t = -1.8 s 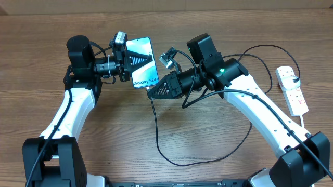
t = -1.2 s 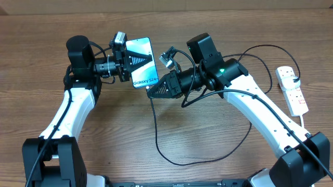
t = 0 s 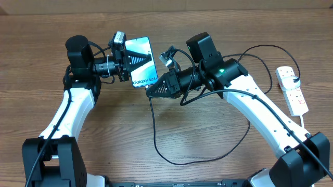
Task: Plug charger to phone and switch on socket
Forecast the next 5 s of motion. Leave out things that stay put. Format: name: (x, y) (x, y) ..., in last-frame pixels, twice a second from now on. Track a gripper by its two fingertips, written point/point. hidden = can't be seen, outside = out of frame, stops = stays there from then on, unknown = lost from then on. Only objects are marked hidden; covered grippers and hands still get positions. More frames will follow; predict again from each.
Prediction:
robot's right gripper: (149, 94)/(149, 94) (150, 94)/(150, 94) (150, 94)/(150, 94) (150, 94)/(150, 94) (149, 91)/(149, 91) (148, 90)/(148, 90) (147, 91)/(147, 91) (153, 87)/(153, 87) (150, 88)/(157, 91) (150, 95)/(154, 96) (148, 92)/(151, 93)

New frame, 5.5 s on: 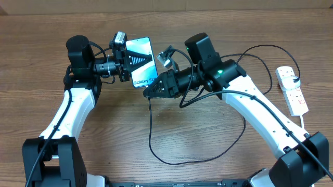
blue Galaxy smartphone: (142, 62) (142, 62) (140, 61) (139, 60) (141, 61) (149, 67) (145, 65) (139, 62) (138, 61) stops
robot's left gripper: (151, 61)/(151, 61) (151, 60)/(151, 60) (149, 61)/(149, 61) (149, 60)/(149, 60) (149, 57)/(149, 57) (160, 68)/(160, 68) (149, 62)/(149, 62) (148, 60)/(148, 60) (147, 59)/(147, 59) stops
robot's right gripper: (146, 95)/(149, 95) (146, 95)/(146, 95) (144, 95)/(144, 95) (143, 94)/(143, 94) (143, 90)/(145, 91) (144, 91)/(153, 92) (148, 95)/(152, 94) (141, 95)/(145, 94) (142, 94)/(142, 94) (141, 92)/(141, 92) (139, 91)/(142, 91)

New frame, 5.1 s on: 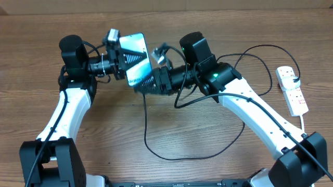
blue Galaxy smartphone: (136, 59) (146, 68) (150, 70) (150, 69) (160, 70) (172, 77) (176, 82) (173, 88) (166, 94) (163, 95) (163, 94)
black charging cable plug: (142, 88) (146, 98) (149, 100) (150, 101) (159, 101) (171, 105) (176, 107) (173, 111) (166, 117) stops
robot's left gripper: (147, 60)/(147, 60) (155, 68)/(155, 68) (160, 70)/(160, 70) (160, 72)/(159, 66) (160, 72)/(159, 62) (143, 76)/(148, 62) (121, 94)/(136, 81) (117, 95)/(134, 82) stops
robot's right gripper: (137, 87)/(145, 88) (152, 76)/(160, 78) (148, 83)/(150, 83) (149, 83)/(149, 83) (161, 83)/(161, 83) (175, 89)/(175, 89) (176, 93)/(176, 93) (175, 98)/(175, 98) (166, 104)/(166, 104) (164, 104)/(166, 104) (162, 103)/(167, 103)

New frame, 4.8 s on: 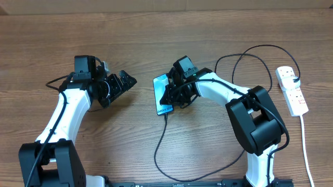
robot's right gripper: (163, 103)/(166, 103) (159, 102)/(168, 103) (156, 101)/(171, 103) (160, 97)/(178, 101) (167, 94)/(188, 100) (190, 96)/(195, 98) (212, 92)/(212, 93) (258, 76)/(278, 94) (312, 80)/(327, 103) (326, 80)/outside (306, 92)/(328, 109)

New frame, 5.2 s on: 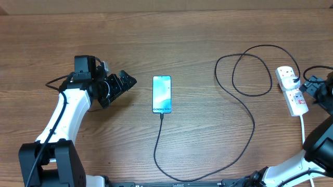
robot's right gripper: (306, 91)/(328, 108) (304, 88)/(325, 104) (301, 88)/(322, 104) (300, 88)/(321, 104) (300, 89)/(320, 105) (299, 89)/(319, 105) (298, 89)/(317, 106) (298, 90)/(317, 106) (296, 92)/(315, 109) (305, 80)/(319, 93) (277, 74)/(277, 74)

